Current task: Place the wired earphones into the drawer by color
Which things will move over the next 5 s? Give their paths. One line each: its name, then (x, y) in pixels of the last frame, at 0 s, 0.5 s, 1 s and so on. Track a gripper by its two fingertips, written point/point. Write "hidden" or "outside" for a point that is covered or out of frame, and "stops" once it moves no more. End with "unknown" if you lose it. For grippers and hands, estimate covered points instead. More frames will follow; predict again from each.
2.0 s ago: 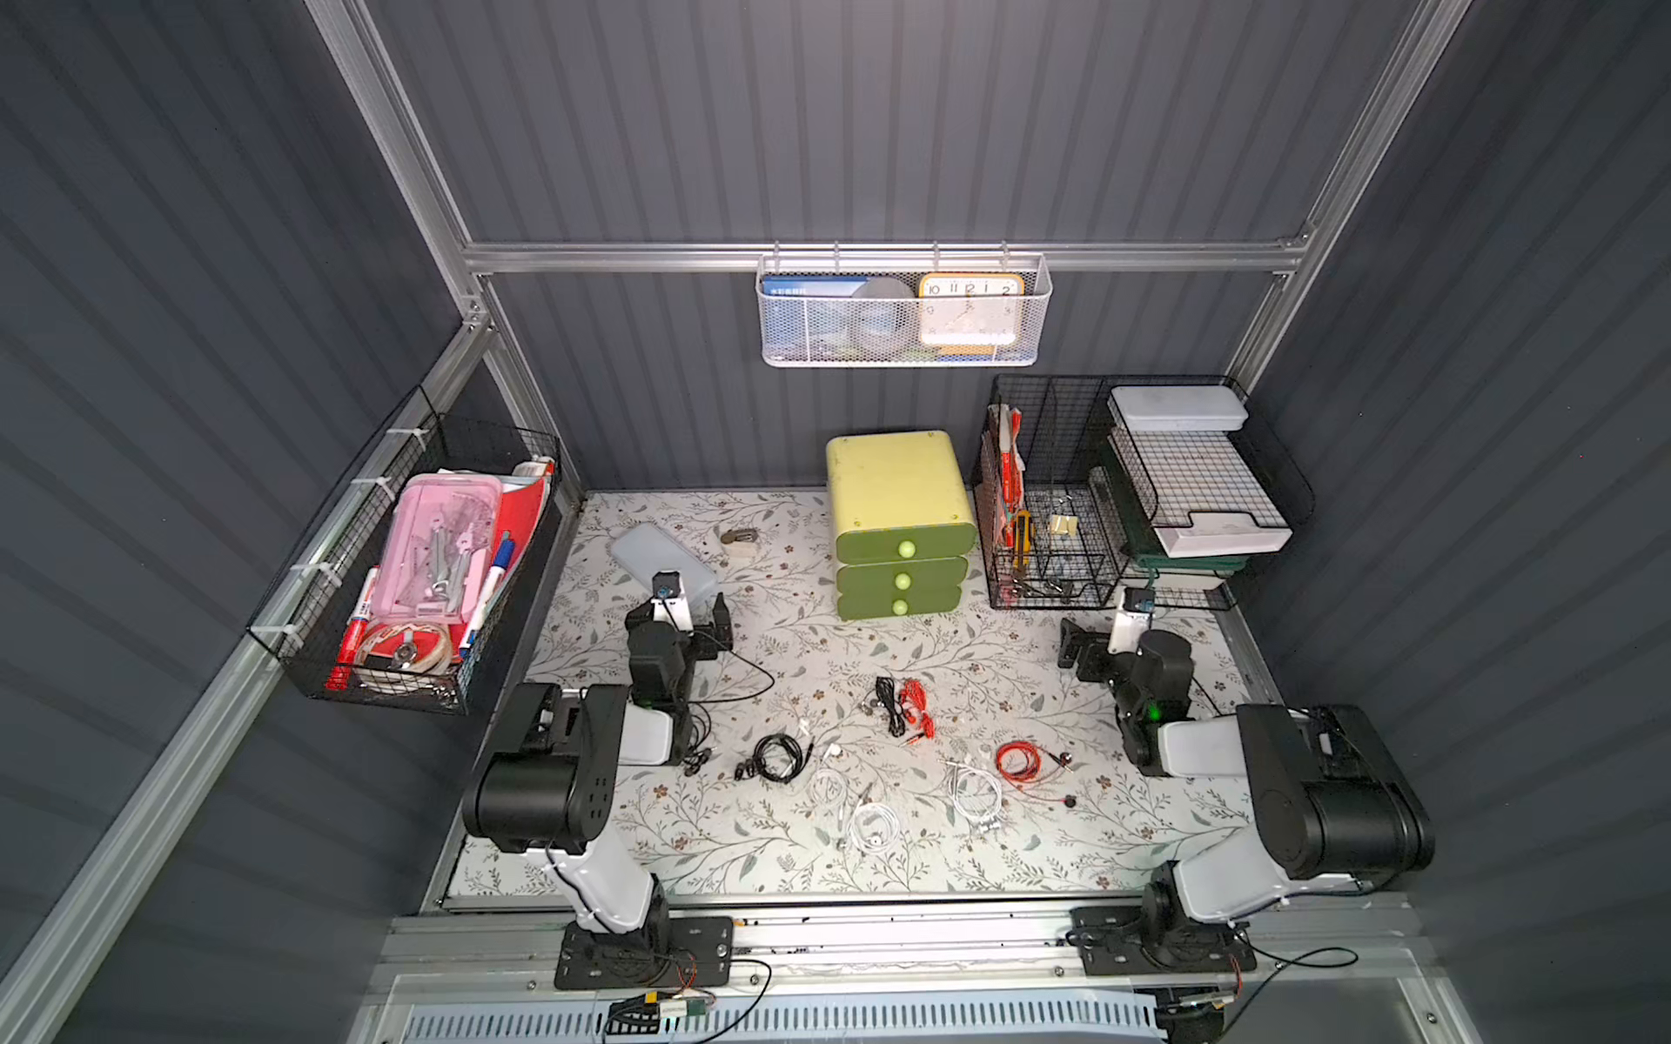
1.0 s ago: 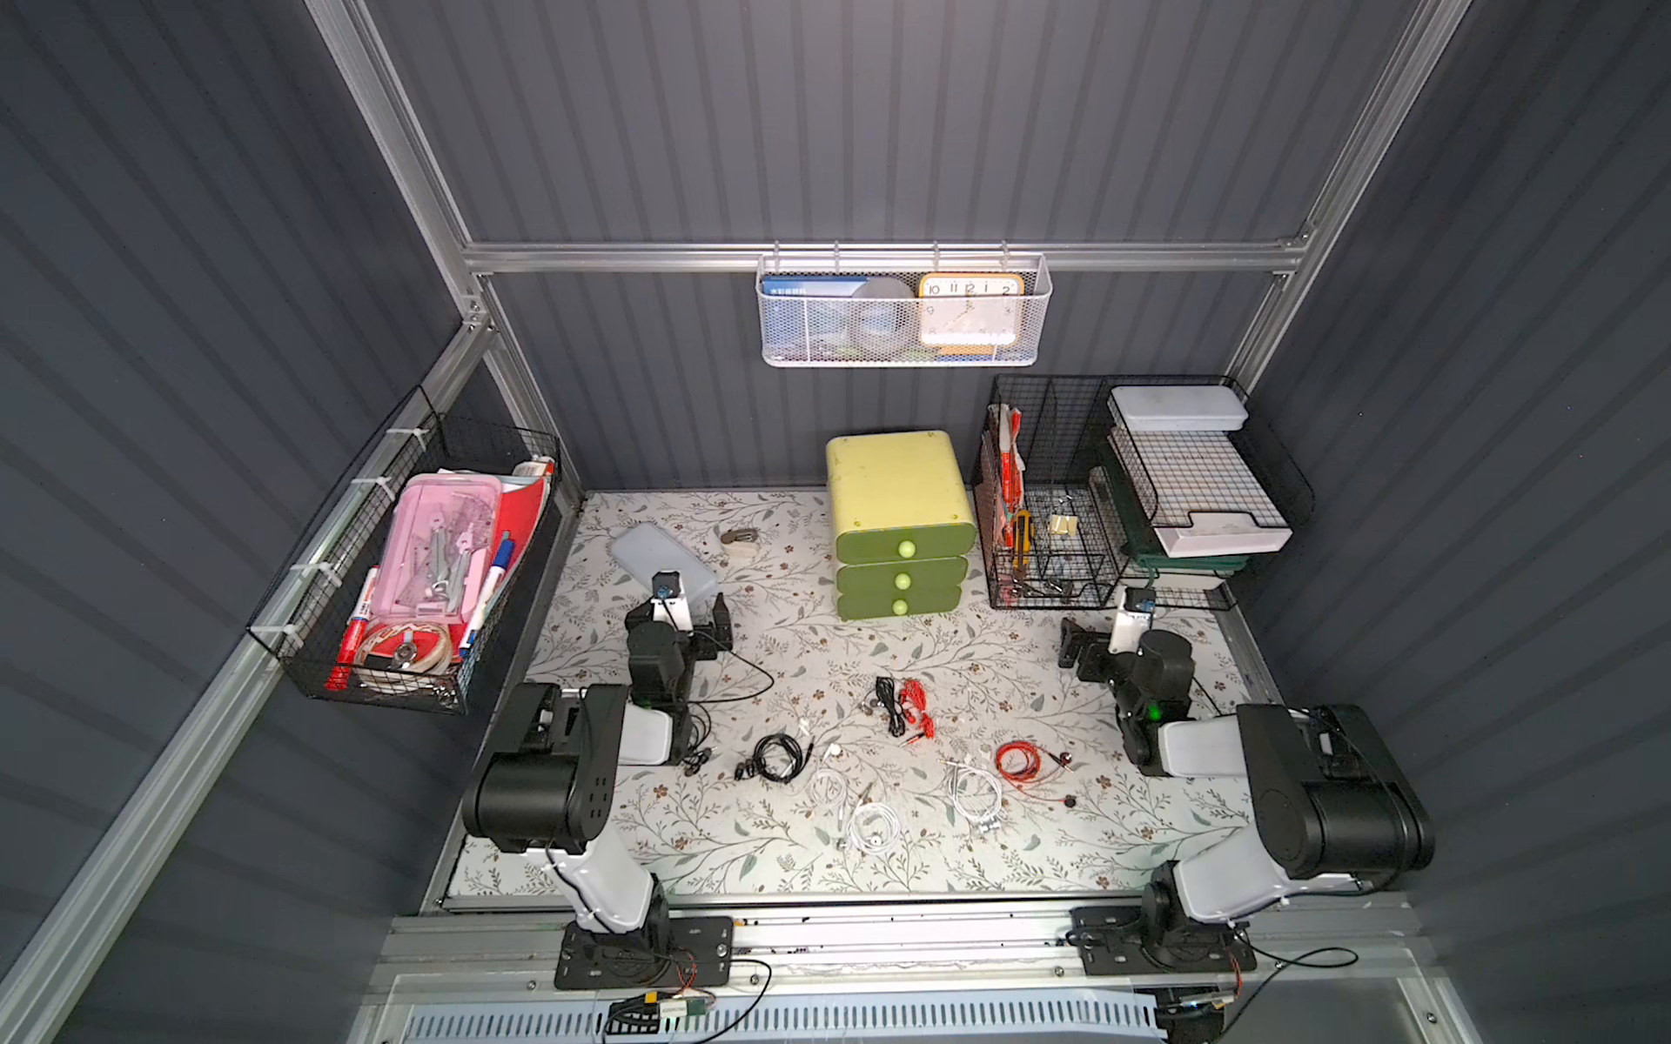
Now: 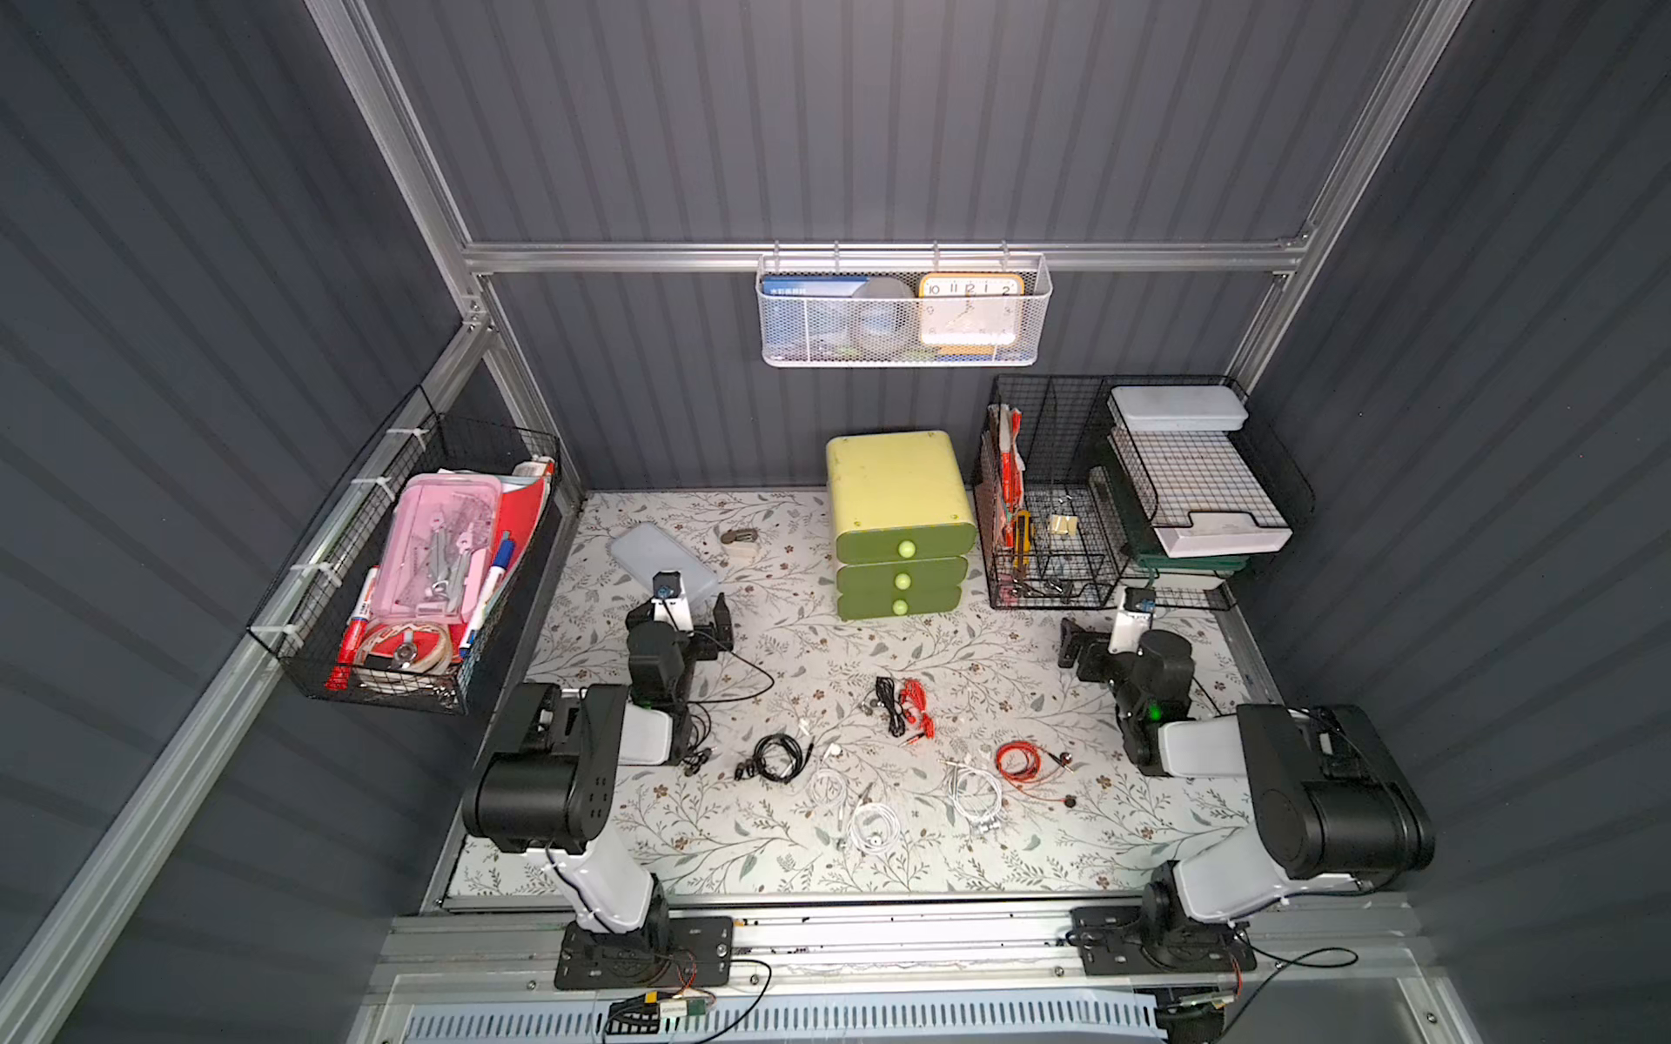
robot's left gripper: (662, 597)/(722, 598) (648, 530)/(711, 527) (687, 534)/(744, 533) (720, 567)/(769, 568) (732, 588)/(780, 592) stops
robot's right gripper: (1064, 623)/(1122, 624) (1081, 584)/(1141, 590) (1004, 574)/(1054, 575) (909, 600)/(963, 596) (908, 565)/(957, 568) (897, 557)/(935, 559) (892, 547)/(921, 548) (895, 544)/(916, 545) stops

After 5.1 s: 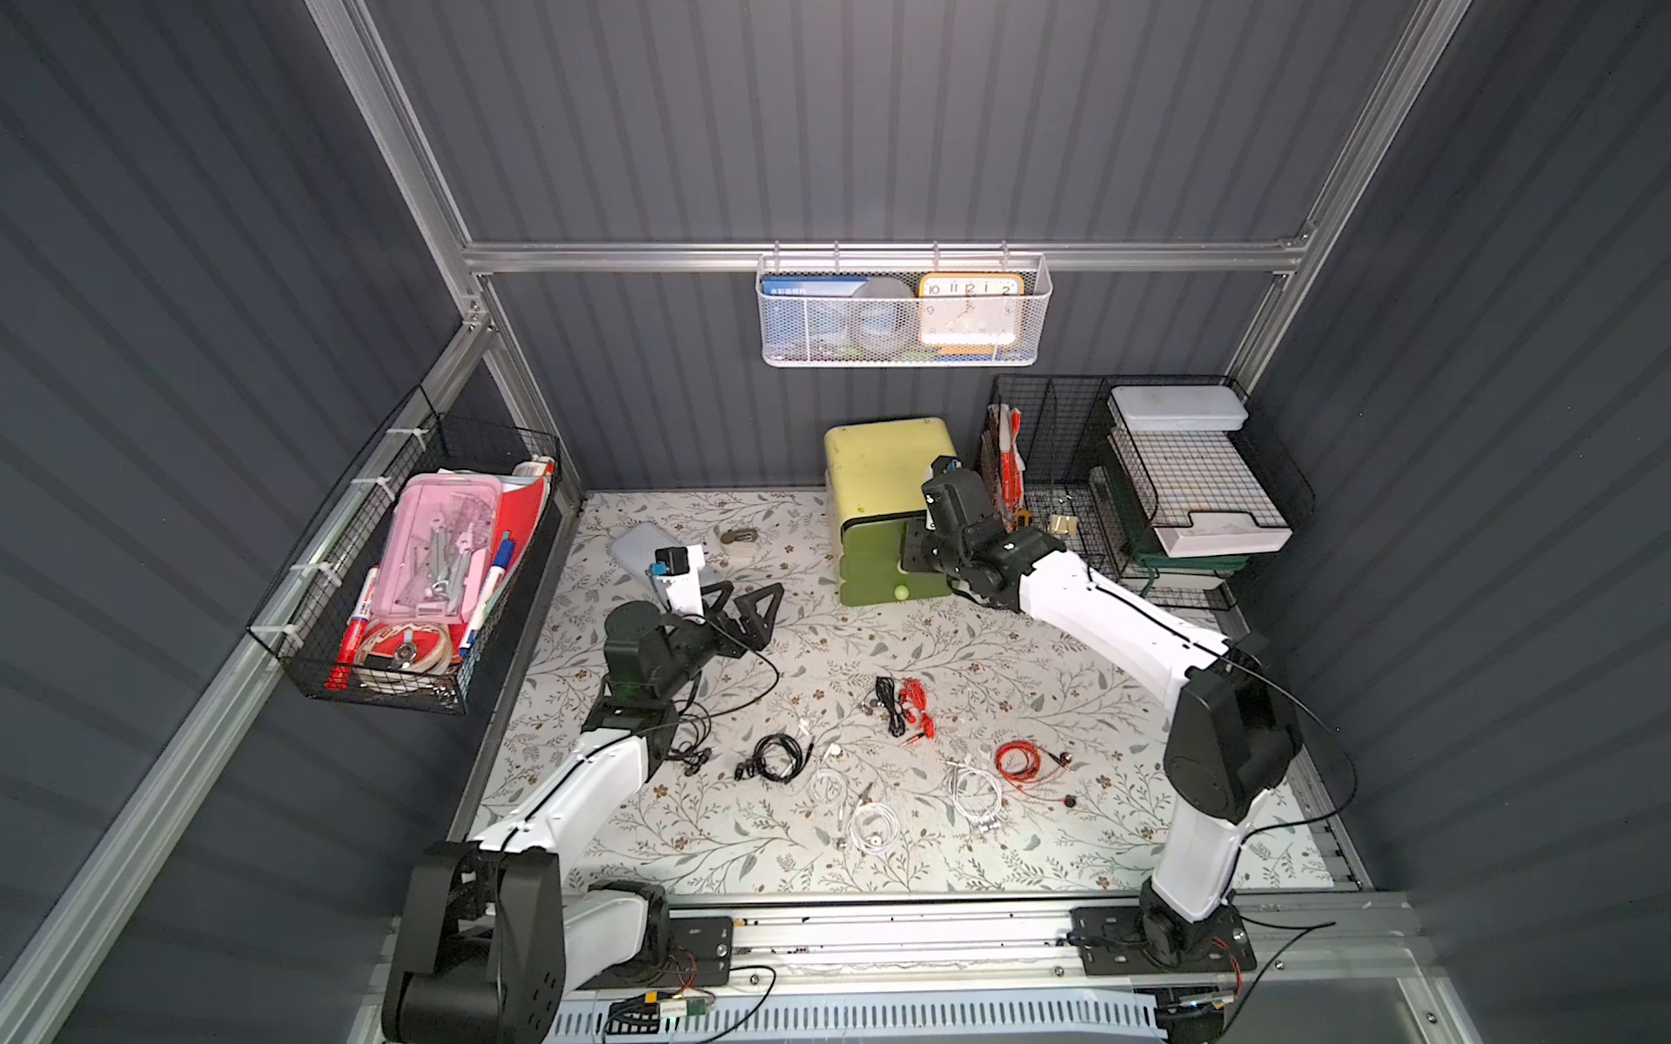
green drawer with round knob: (906, 522) (909, 527) (909, 530) (909, 530) (910, 533) (912, 539) (914, 545) (916, 551) stops
robot's left gripper: (732, 585)/(780, 590) (732, 585)/(780, 590) (755, 551)/(803, 558) (802, 527)/(850, 533) (804, 525)/(852, 530) (804, 525)/(852, 530) (804, 525)/(852, 530) (803, 525)/(852, 530) (795, 527)/(845, 533) (770, 588)/(822, 597) (779, 601)/(828, 612)
robot's right gripper: (905, 537)/(919, 537) (911, 549)/(925, 548) (912, 555)/(926, 554) (911, 556)/(925, 555) (911, 559)/(925, 559) (912, 578)/(926, 576) (918, 595)/(933, 594) (912, 600)/(945, 596) (928, 609)/(975, 603) (995, 695)/(1044, 692) (984, 744)/(1025, 743)

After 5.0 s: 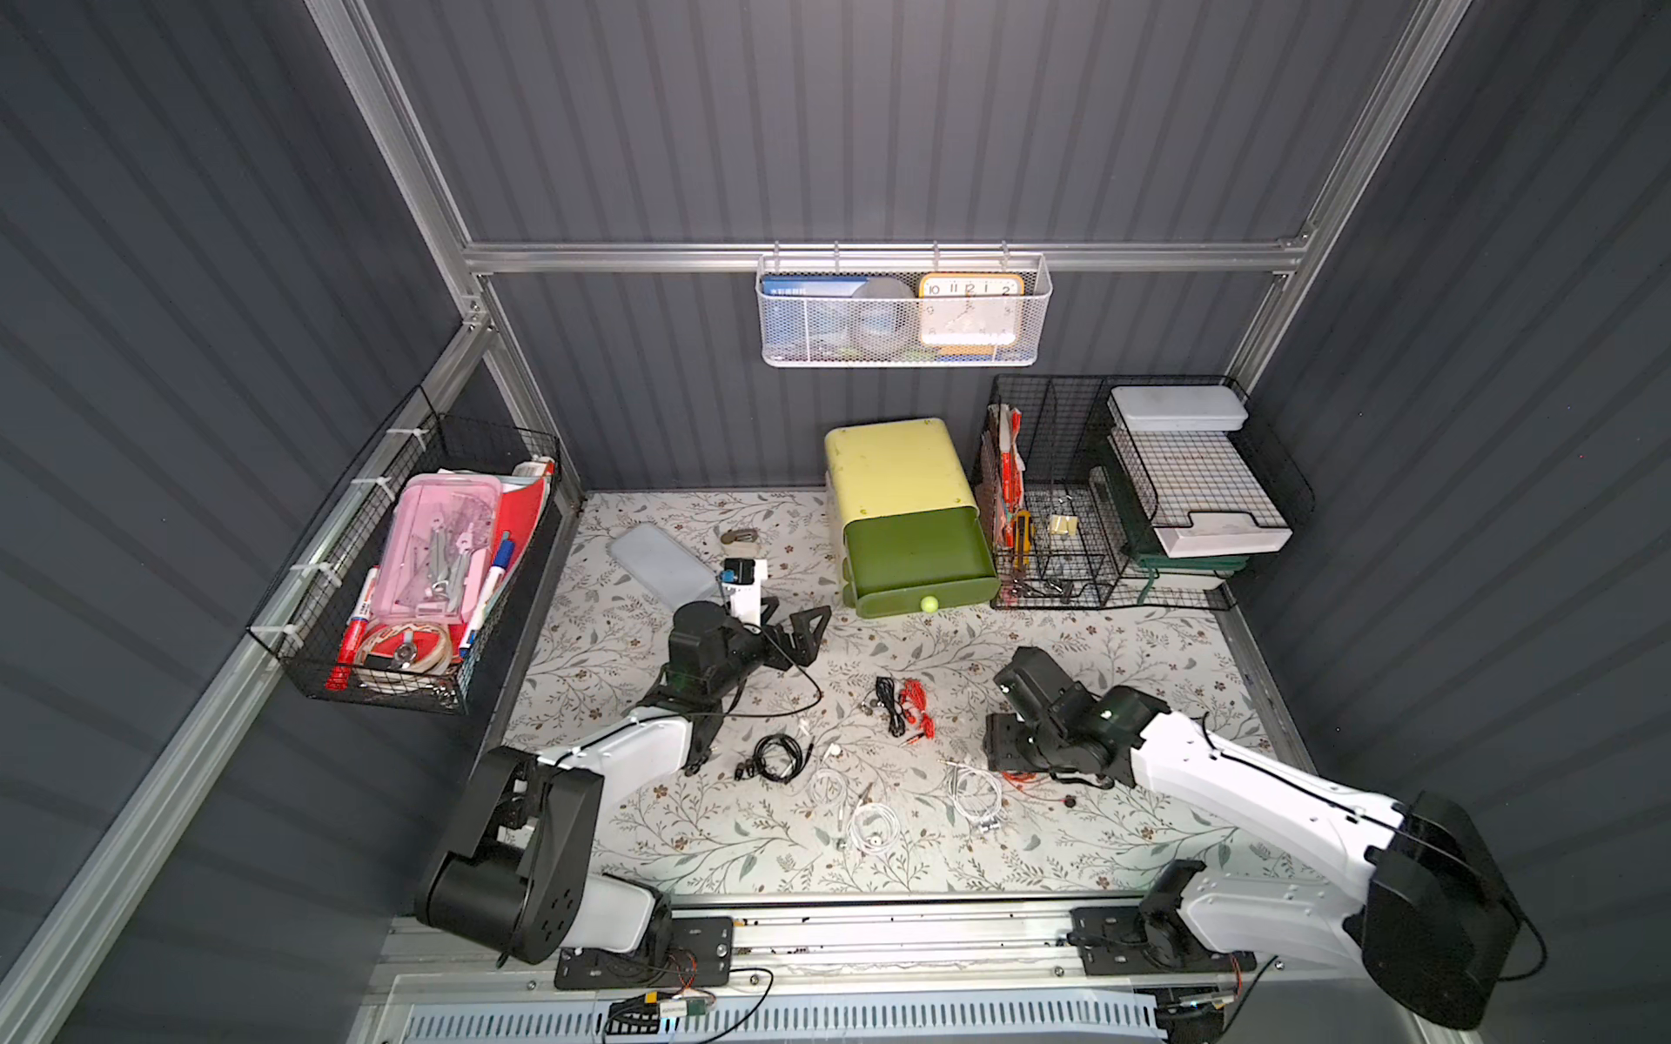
coiled red earphones: (1026, 765) (1026, 765) (1026, 765) (1027, 765) (1032, 757) (1036, 713) (1039, 633) (996, 548) (958, 498) (930, 512) (906, 551)
robot's right gripper: (984, 744)/(1025, 743) (982, 748)/(1011, 749) (985, 754)/(1007, 756) (995, 758)/(1008, 759) (1007, 759)/(1010, 759) (1025, 706)/(1028, 706) (1013, 618)/(1017, 618) (976, 528)/(979, 528) (946, 478)/(949, 478) (912, 494)/(915, 494) (891, 525)/(913, 526)

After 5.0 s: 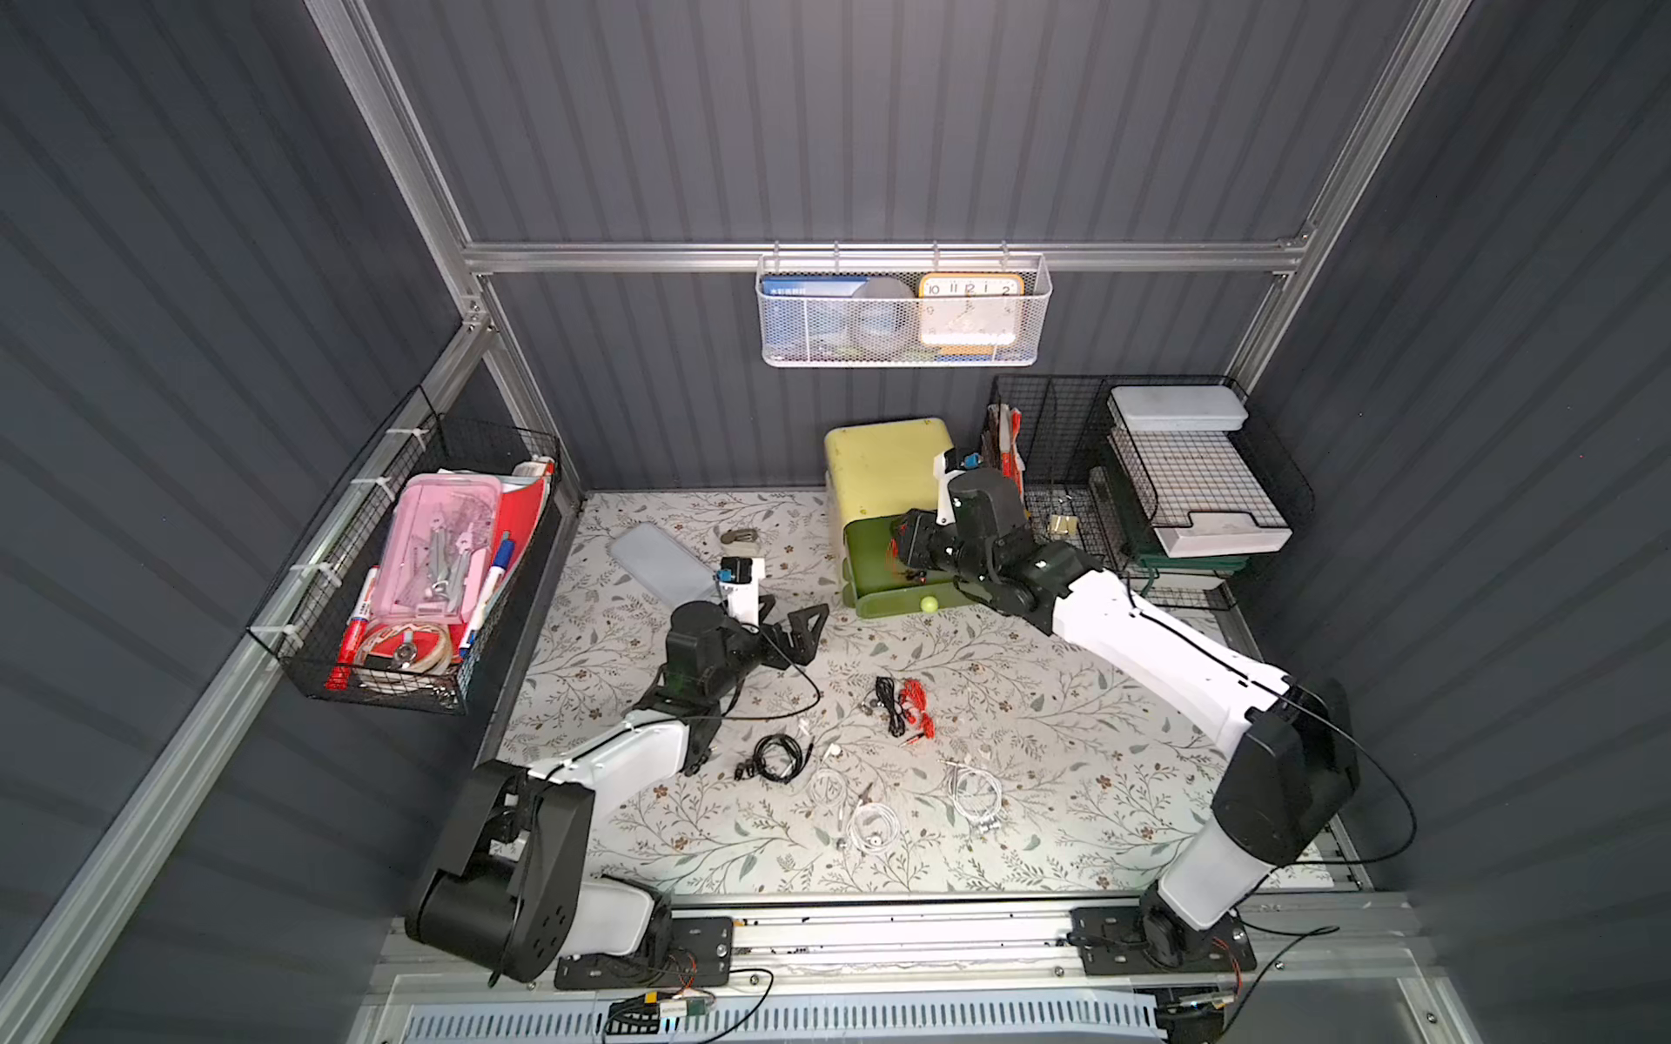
bundled red earphones: (916, 707) (916, 707) (916, 707) (916, 707) (916, 707) (916, 707) (916, 707) (916, 707) (917, 707) (923, 702) (941, 684)
robot's right gripper: (891, 525)/(913, 526) (904, 533)/(948, 533) (920, 624)/(973, 617) (912, 722)/(966, 716) (907, 731)/(956, 727) (911, 728)/(952, 725) (910, 722)/(944, 720) (921, 719)/(936, 719) (927, 720)/(930, 720) (933, 718)/(936, 718) (954, 702)/(956, 702)

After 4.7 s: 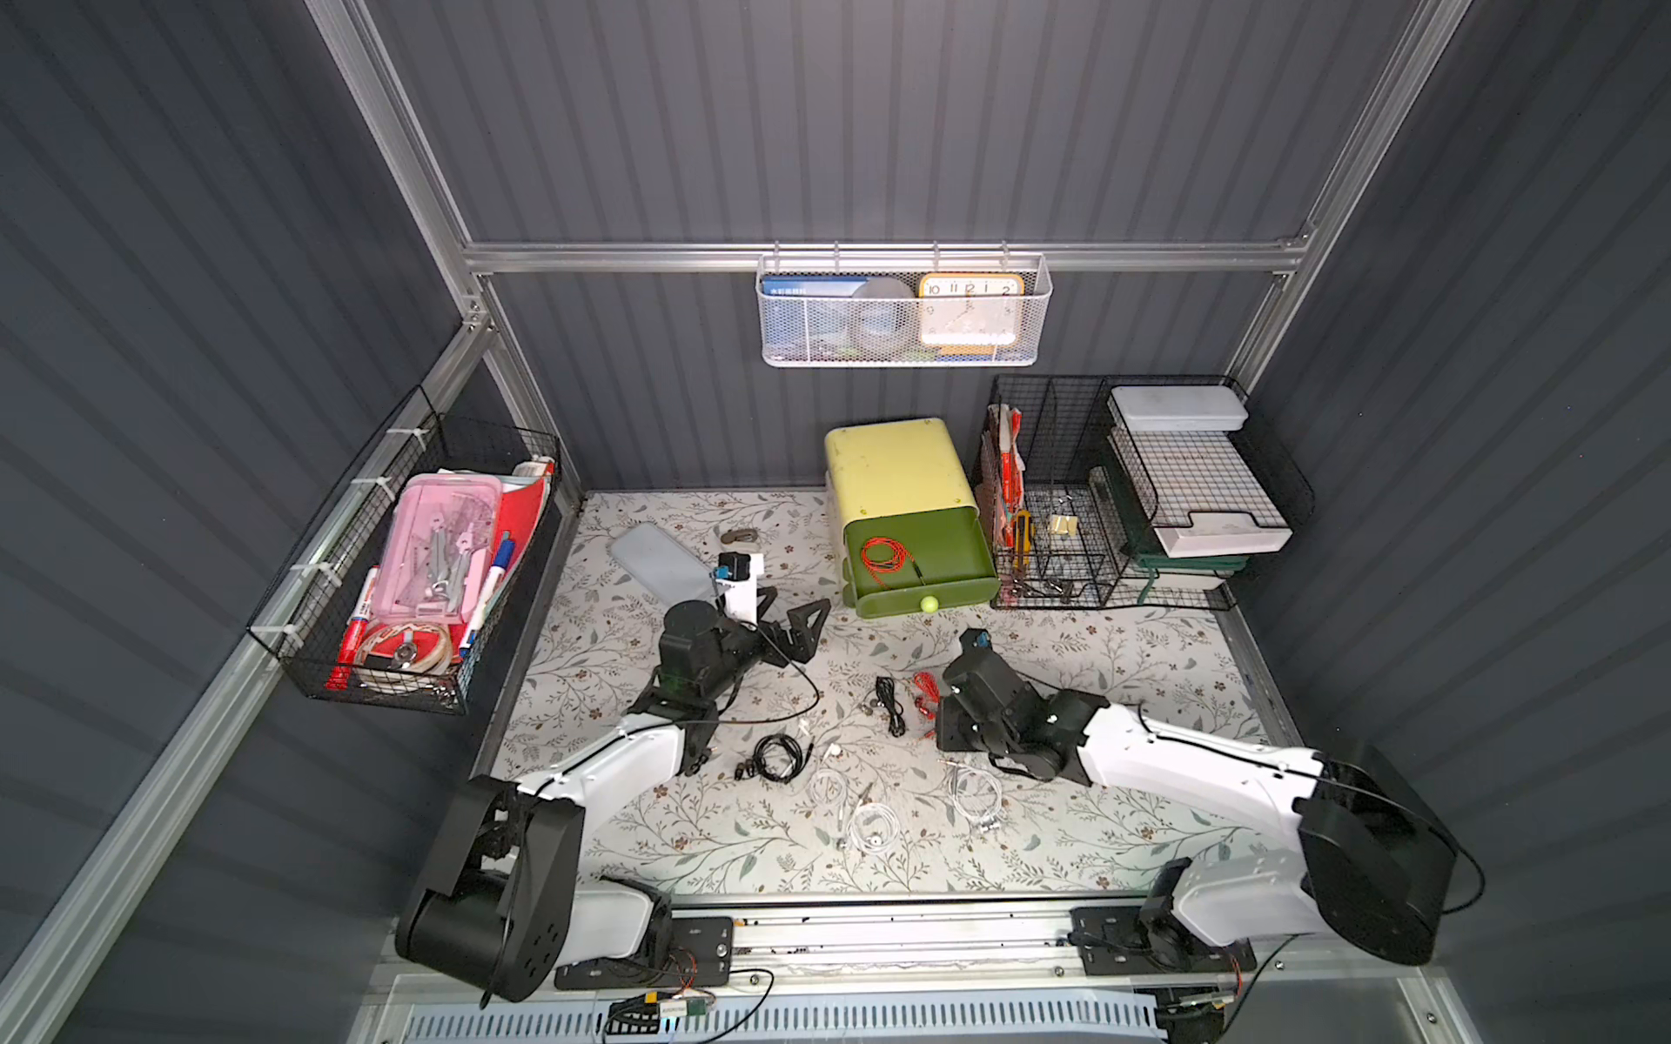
bundled red earphones: (930, 697) (949, 675) (950, 624) (940, 574) (930, 525) (932, 541) (934, 557) stops
robot's left gripper: (777, 591)/(827, 605) (777, 591)/(827, 605) (777, 591)/(827, 605) (777, 591)/(827, 605) (782, 590)/(831, 607) (783, 589)/(832, 607) (785, 584)/(833, 606) (801, 587)/(846, 617) (825, 585)/(872, 615) stops
robot's right gripper: (941, 714)/(943, 714) (963, 694)/(965, 693) (966, 645)/(969, 644) (969, 561)/(972, 561) (940, 541)/(943, 541) (932, 551)/(941, 551) (944, 537)/(984, 536) (973, 596)/(1029, 593) (967, 609)/(1021, 608) (981, 606)/(1038, 607) (987, 597)/(1043, 602)

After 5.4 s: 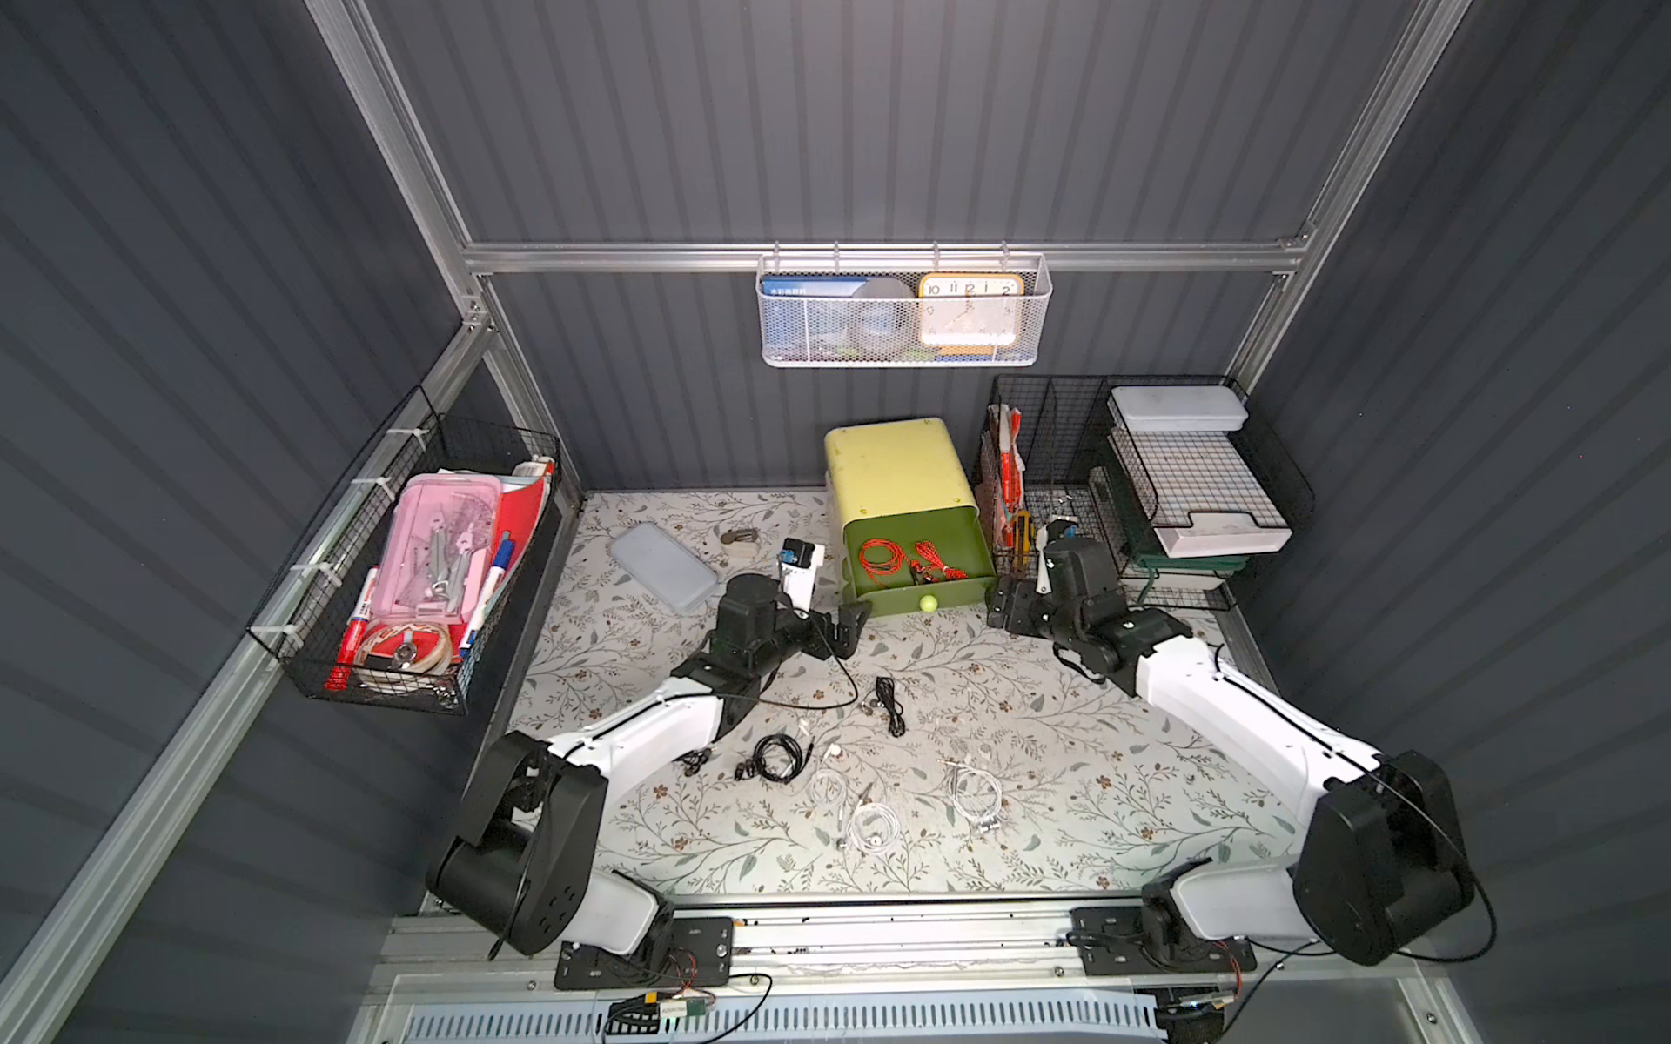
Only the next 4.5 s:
green drawer with round knob: (919, 561) (918, 555) (917, 548) (916, 541) (914, 534) stops
coiled red earphones: (885, 556) (883, 548) (881, 541) (879, 533) (877, 523) (875, 514) hidden hidden hidden hidden
bundled red earphones: (935, 564) (932, 554) (929, 545) (926, 536) (924, 525) (919, 514) hidden hidden hidden hidden
robot's left gripper: (814, 585)/(867, 606) (810, 578)/(864, 596) (811, 568)/(866, 584) (812, 560)/(867, 573) (815, 552)/(871, 564) (820, 543)/(875, 553) (817, 541)/(873, 550) (817, 539)/(873, 547) (809, 544)/(866, 552) (794, 589)/(850, 602)
robot's right gripper: (987, 593)/(1042, 599) (986, 582)/(1039, 588) (981, 573)/(1034, 580) (973, 562)/(1024, 569) (970, 550)/(1018, 560) (965, 538)/(1011, 548) (960, 529)/(1005, 540) (961, 525)/(1006, 536) (962, 535)/(1004, 547) (939, 574)/(967, 590)

